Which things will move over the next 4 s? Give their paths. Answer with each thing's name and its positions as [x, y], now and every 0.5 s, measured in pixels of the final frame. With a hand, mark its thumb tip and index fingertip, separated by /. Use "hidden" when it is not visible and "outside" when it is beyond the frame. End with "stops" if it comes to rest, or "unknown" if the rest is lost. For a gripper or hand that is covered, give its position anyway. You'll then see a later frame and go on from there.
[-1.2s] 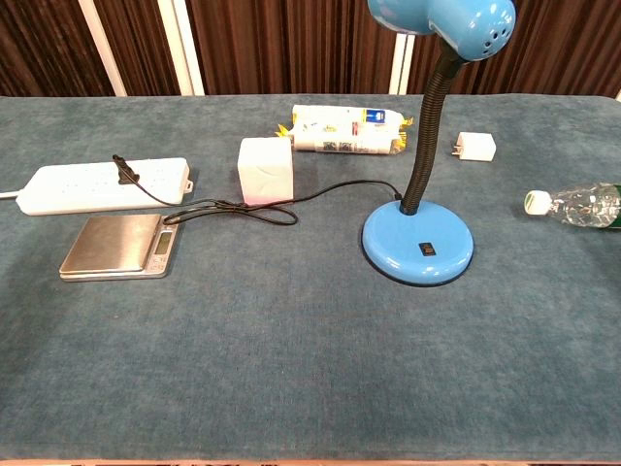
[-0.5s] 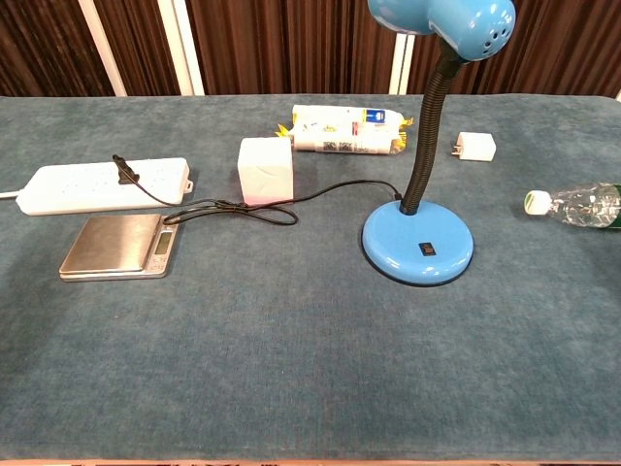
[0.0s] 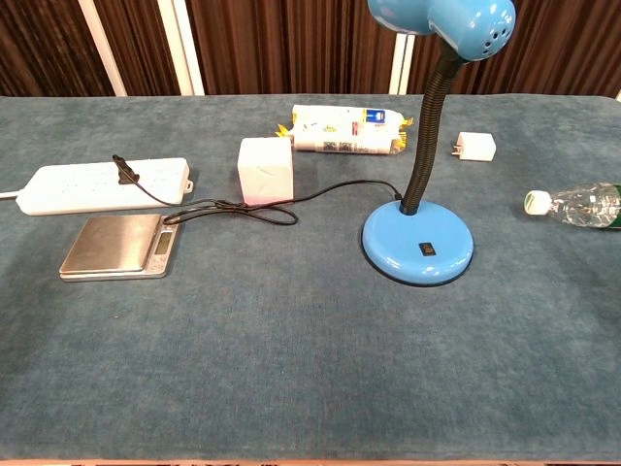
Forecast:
five-fingered robot hand: outside outside [563, 295]/[473, 205] [518, 309]/[437, 226] [511, 322]/[429, 242] [507, 330]/[424, 249] [510, 336]/[425, 252] outside outside

